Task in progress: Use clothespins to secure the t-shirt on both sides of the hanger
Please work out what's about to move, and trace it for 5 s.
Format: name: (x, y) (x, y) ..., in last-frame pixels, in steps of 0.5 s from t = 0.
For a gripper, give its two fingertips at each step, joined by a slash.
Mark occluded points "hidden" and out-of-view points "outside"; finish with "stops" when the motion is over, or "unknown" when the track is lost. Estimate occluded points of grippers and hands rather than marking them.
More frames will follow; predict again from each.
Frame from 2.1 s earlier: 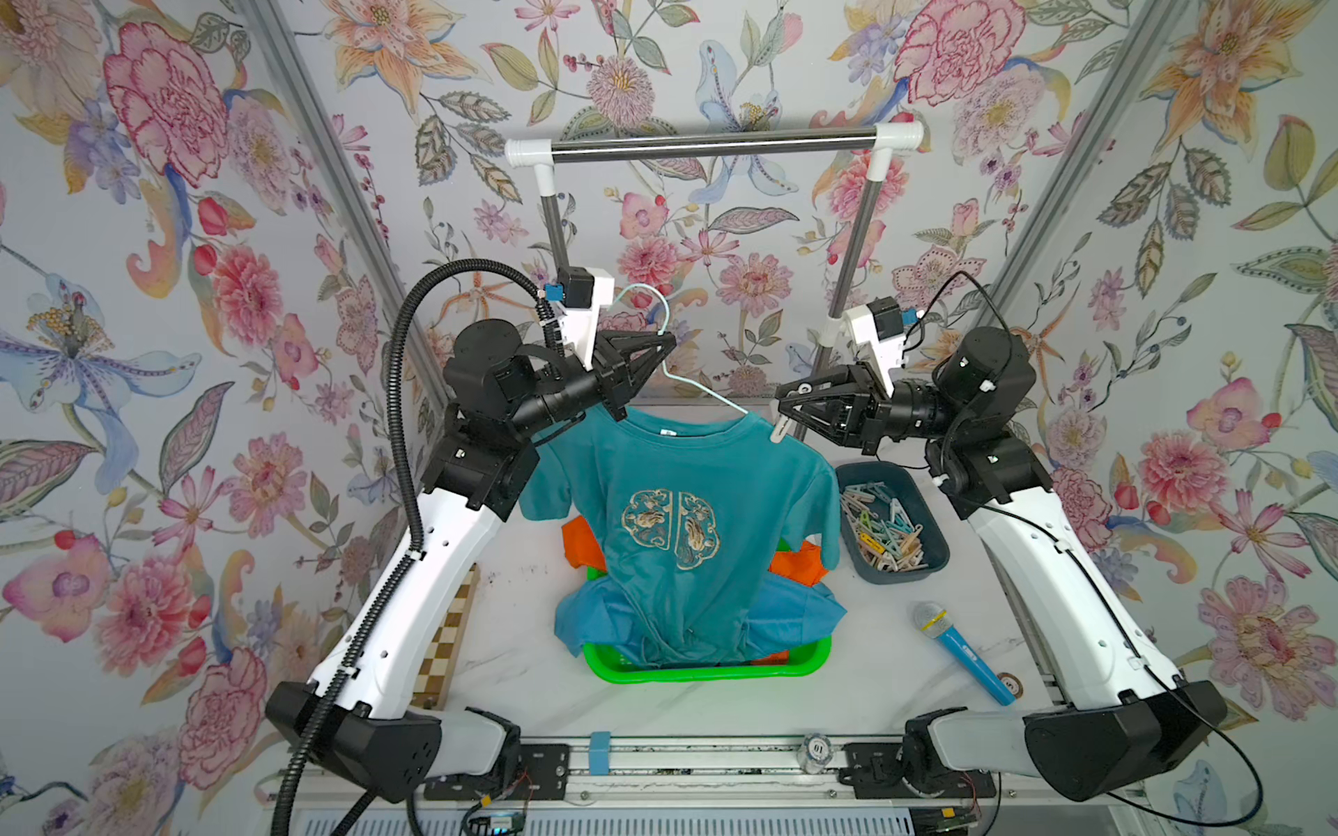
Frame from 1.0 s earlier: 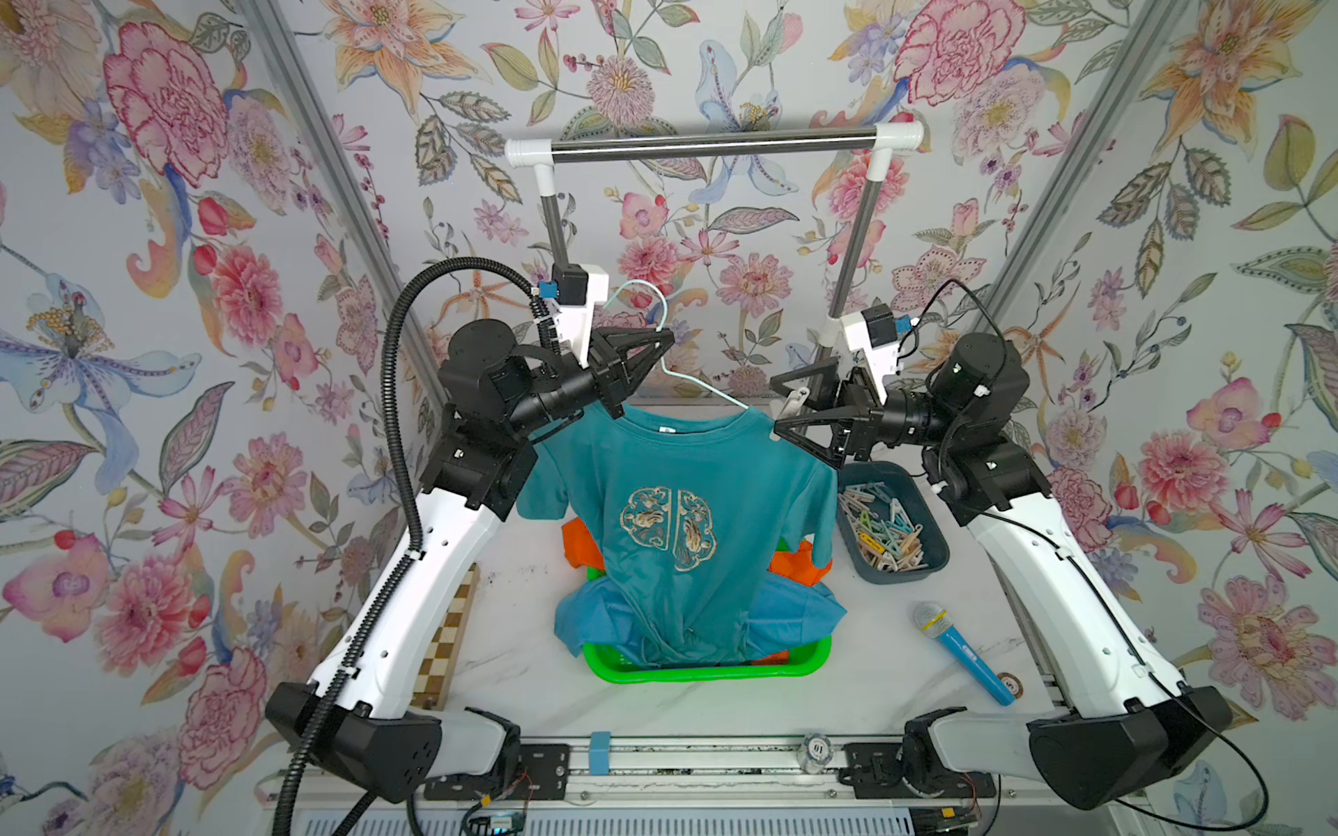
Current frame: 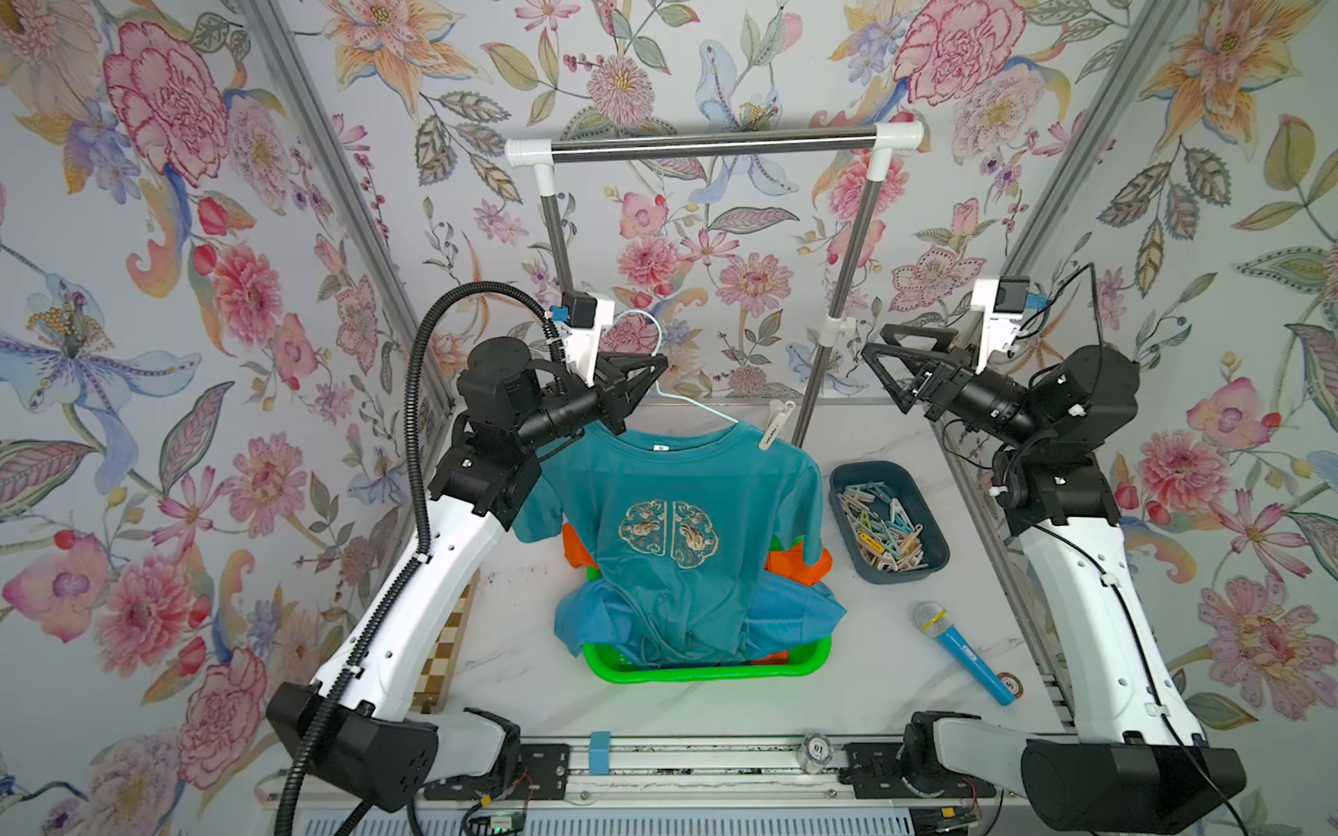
teal t-shirt: (675, 533) (673, 556) (675, 573) stops
white wire hanger: (656, 401) (659, 449) (675, 487) (682, 502) stops
beige clothespin: (776, 426) (769, 479) (776, 510) (769, 522) stops
robot's left gripper: (663, 360)/(665, 361) (669, 421)/(671, 421) (691, 458)/(692, 459) (691, 471)/(696, 472) (658, 467)/(692, 473) (590, 429)/(639, 442) (583, 427)/(633, 435) (587, 408)/(636, 407) (570, 424)/(597, 402) (555, 406)/(597, 392) (562, 419)/(605, 407)
robot's right gripper: (865, 347)/(882, 331) (866, 359)/(884, 359) (860, 374)/(879, 380) (860, 382)/(879, 389) (870, 412)/(905, 429) (880, 476)/(913, 487) (873, 524)/(905, 533) (881, 547)/(902, 553) (883, 545)/(899, 549) (885, 529)/(895, 532) (879, 527)/(889, 529)

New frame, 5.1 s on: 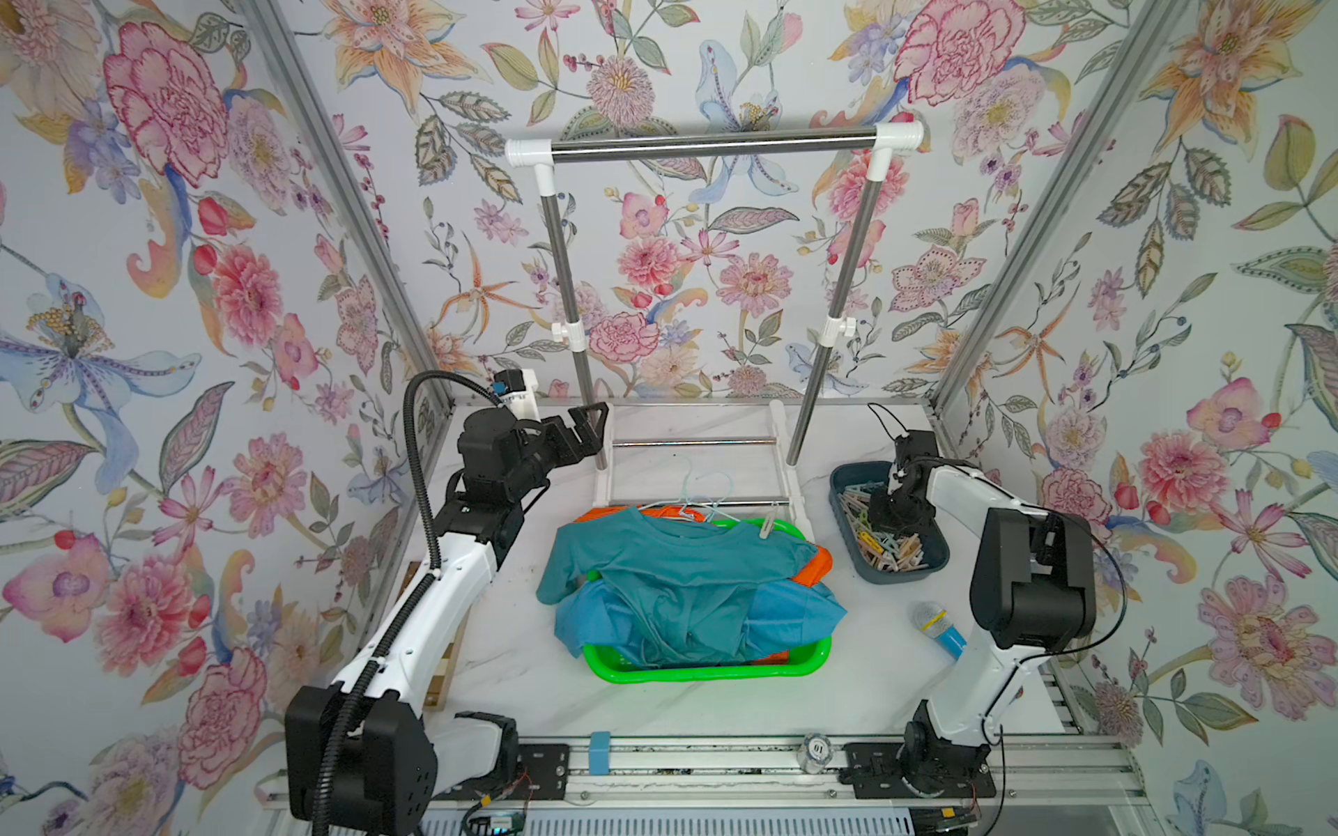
mint green clothespin: hidden hidden hidden hidden hidden hidden hidden (874, 514) (849, 458) (819, 413) (774, 408)
robot's left gripper: (563, 419)/(605, 407) (565, 425)/(607, 413) (567, 434)/(608, 422) (568, 436)/(609, 424) (568, 439)/(609, 427) (570, 437)/(611, 426) (571, 438)/(611, 427) (571, 438)/(611, 427) (603, 438)/(642, 433) (669, 411)/(707, 422) (712, 391)/(748, 411)
robot's right gripper: (878, 526)/(887, 528) (880, 526)/(884, 527) (884, 504)/(887, 505) (863, 522)/(910, 534) (878, 523)/(902, 528) (881, 529)/(896, 532) (881, 529)/(883, 529) (886, 512)/(887, 513) (888, 443)/(889, 443) (821, 396)/(822, 396) (769, 398)/(769, 398)

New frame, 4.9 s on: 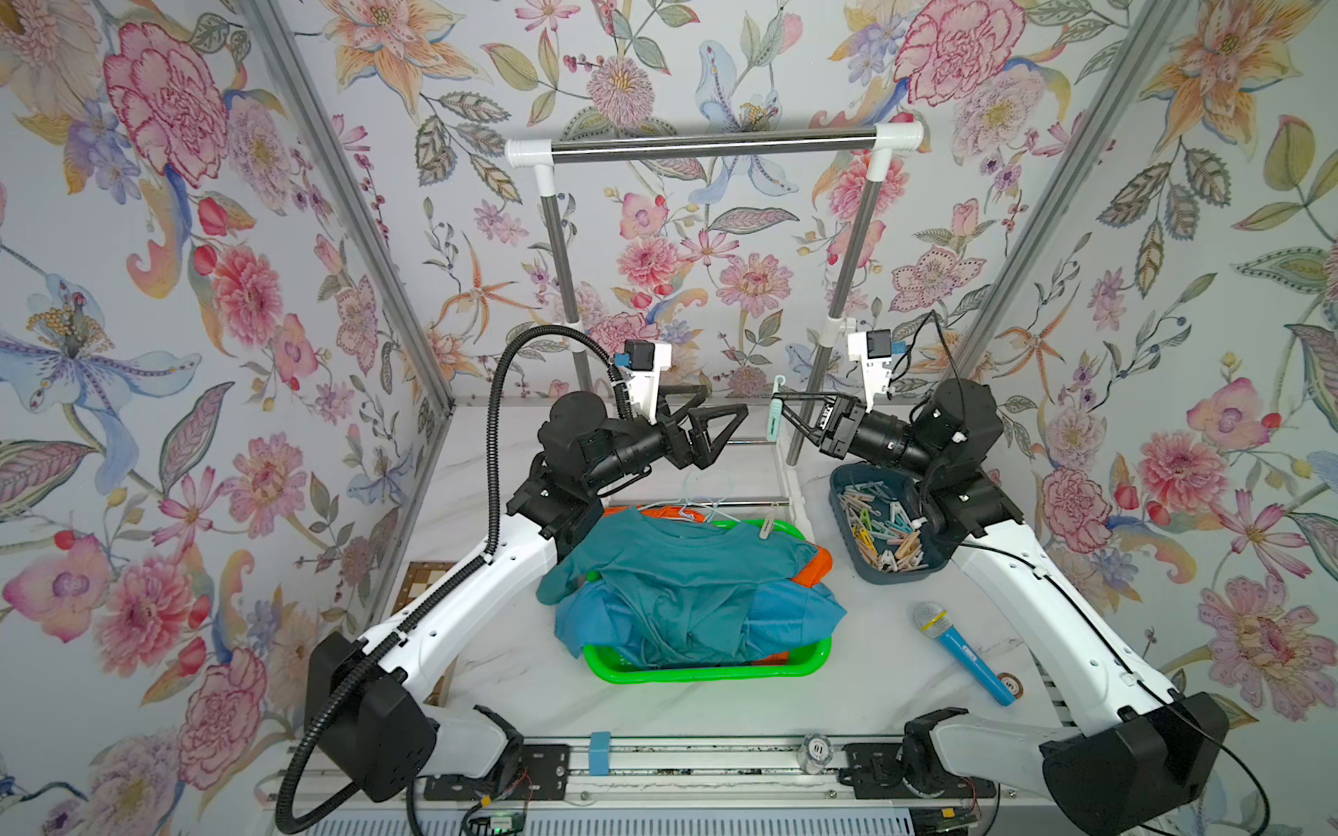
mint green clothespin: (776, 410) (769, 399) (755, 399) (750, 397) (750, 396) (750, 395) (751, 395) stops
robot's left gripper: (709, 391)/(746, 410) (728, 400)/(762, 426) (743, 409)/(764, 432) (750, 413)/(760, 426) (753, 413)/(759, 421) (753, 413)/(759, 421) (755, 414)/(761, 422) (756, 418)/(762, 425) stops
robot's right gripper: (775, 397)/(775, 397) (766, 388)/(766, 387) (752, 392)/(752, 392) (745, 392)/(745, 392) (745, 391)/(745, 390) (745, 389)/(746, 386) (751, 376)/(751, 372) (753, 387)/(755, 377) (753, 399)/(754, 390) (746, 406)/(746, 399) (745, 407)/(745, 402)

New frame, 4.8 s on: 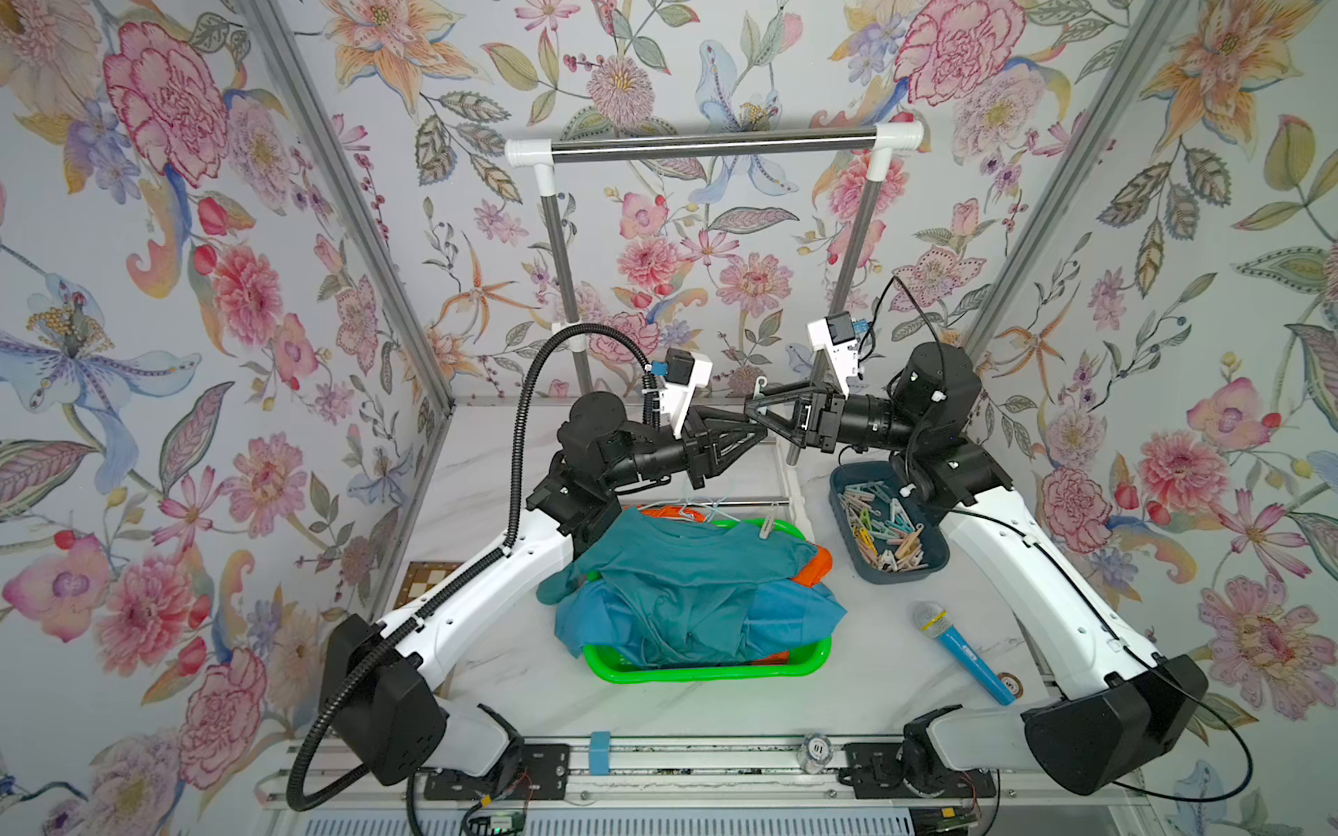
mint green clothespin: (757, 403) (758, 403) (759, 403) (758, 403) (757, 399) (779, 390) (806, 395) (809, 405) stops
robot's left gripper: (761, 424)/(766, 431) (761, 423)/(766, 430) (762, 424)/(767, 431) (762, 422)/(767, 429) (751, 411)/(773, 441) (658, 403)/(694, 426) (633, 450)/(680, 458) (653, 482)/(692, 481) (676, 476)/(696, 472) (683, 468)/(694, 466) (685, 468)/(694, 466)
robot's right gripper: (745, 407)/(746, 401) (743, 408)/(744, 401) (745, 407)/(746, 403) (746, 404)/(746, 401) (744, 393)/(744, 391) (765, 375)/(766, 374) (800, 385)/(801, 383) (799, 394)/(800, 393) stops

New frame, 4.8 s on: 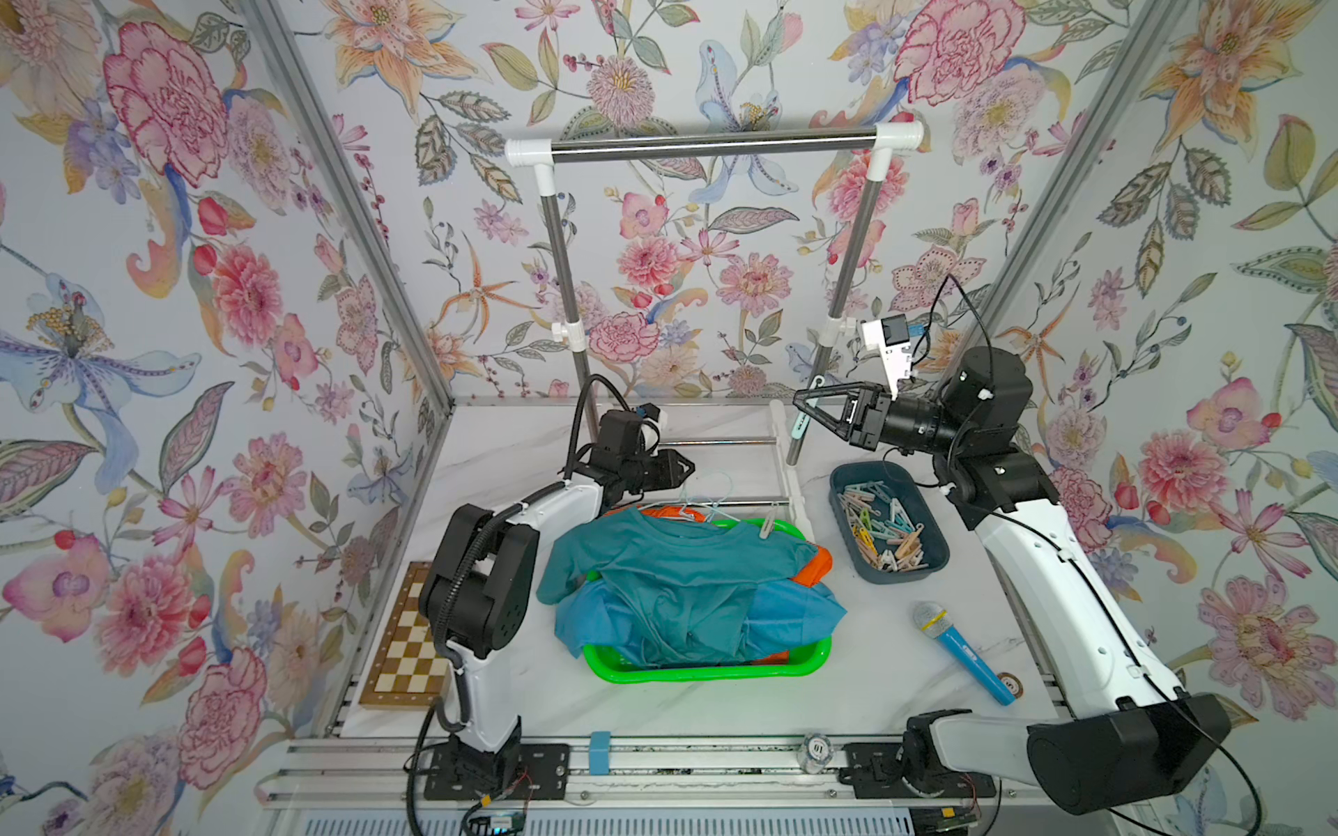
teal t-shirt: (675, 579) (675, 579) (673, 576) (667, 563) (667, 541) (670, 523) (672, 528) (672, 545) (673, 562) stops
white wire hanger: (684, 506) (684, 506) (680, 497) (670, 470) (656, 427) (655, 390) (656, 400) (652, 440) (648, 479) (645, 496) (643, 497)
beige clothespin: (767, 527) (767, 527) (764, 524) (765, 494) (766, 439) (786, 390) (787, 395) (764, 432) (741, 470) (731, 485) (730, 486)
robot's left gripper: (683, 468)/(694, 467) (688, 474)/(696, 472) (692, 466)/(694, 465) (680, 425)/(682, 424) (654, 366)/(656, 366) (657, 319)/(659, 319) (676, 361)/(678, 362) (649, 406)/(655, 406) (644, 454)/(650, 454) (636, 440)/(640, 440) (569, 468)/(607, 450)
robot's right gripper: (795, 398)/(796, 397) (795, 399)/(796, 397) (791, 399)/(792, 398) (788, 400)/(789, 399) (780, 404)/(782, 401) (781, 402)/(783, 398) (784, 404)/(786, 399) (779, 413)/(781, 409) (775, 413)/(777, 410) stops

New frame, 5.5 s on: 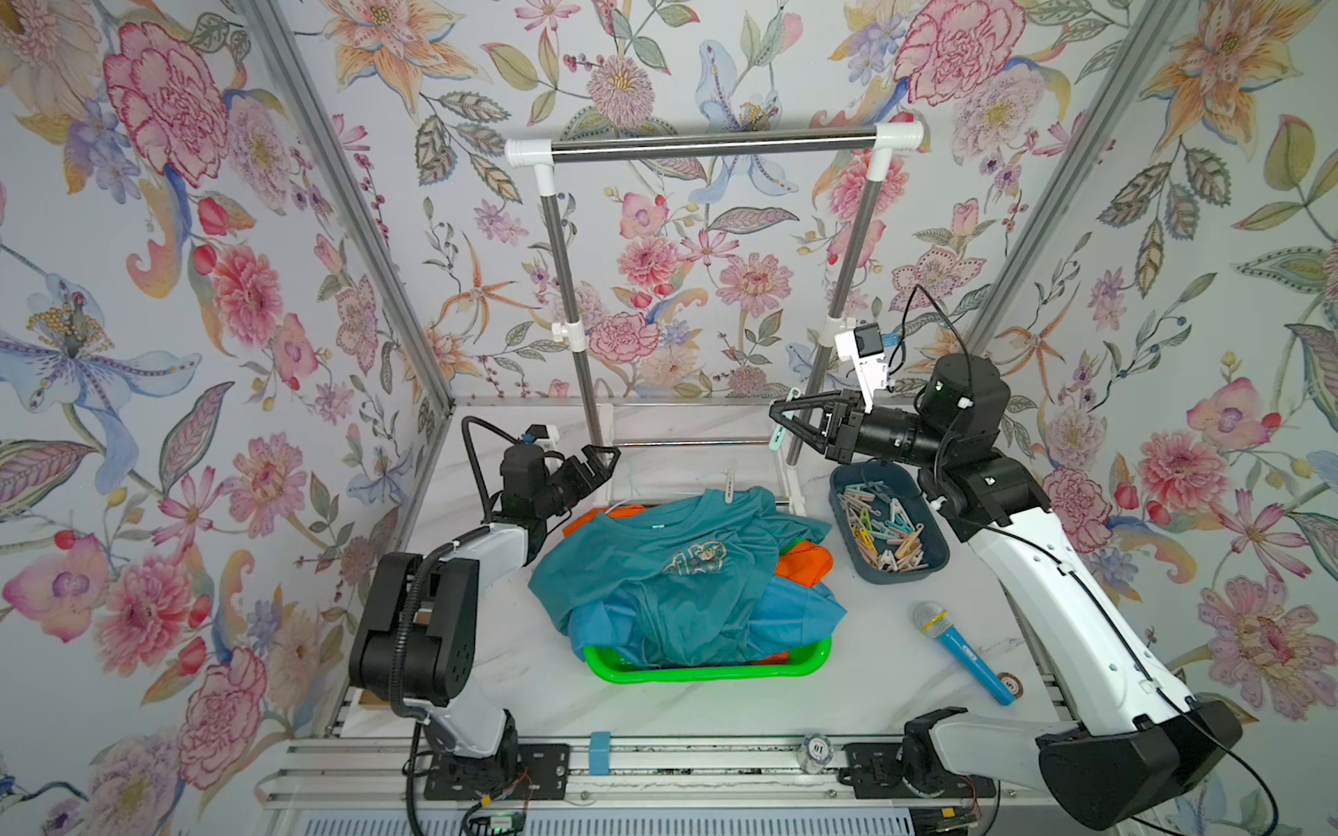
teal t-shirt: (671, 568) (671, 568) (668, 566) (665, 564) (662, 553) (660, 542) (662, 536) (673, 534) (688, 531) (682, 539) (677, 585)
white wire hanger: (642, 497) (642, 497) (637, 491) (631, 485) (637, 454) (644, 424) (664, 400) (692, 393) (719, 397) (713, 418) (694, 508)
beige clothespin: (730, 487) (730, 487) (731, 487) (732, 487) hidden hidden hidden hidden (782, 382) (788, 401) (767, 481)
mint green clothespin: (782, 422) (782, 422) (781, 420) (780, 418) (739, 436) (698, 455) (723, 447) (758, 440) (765, 449) (797, 449) (830, 445)
robot's left gripper: (591, 474)/(617, 451) (602, 472)/(617, 456) (609, 455)/(613, 451) (597, 432)/(597, 432) (599, 377)/(601, 377) (622, 353)/(623, 353) (652, 313)/(653, 314) (695, 305)/(697, 305) (744, 309)/(745, 310) (727, 340)/(729, 341) (680, 436)/(683, 437)
robot's right gripper: (772, 410)/(774, 407) (772, 409)/(774, 407) (769, 410)/(771, 407) (768, 409)/(771, 407) (764, 411)/(766, 409) (691, 440)/(696, 434) (697, 443)/(705, 438) (747, 416)/(755, 413) (760, 430)/(768, 428) (793, 428)/(802, 426) (823, 429)/(832, 428)

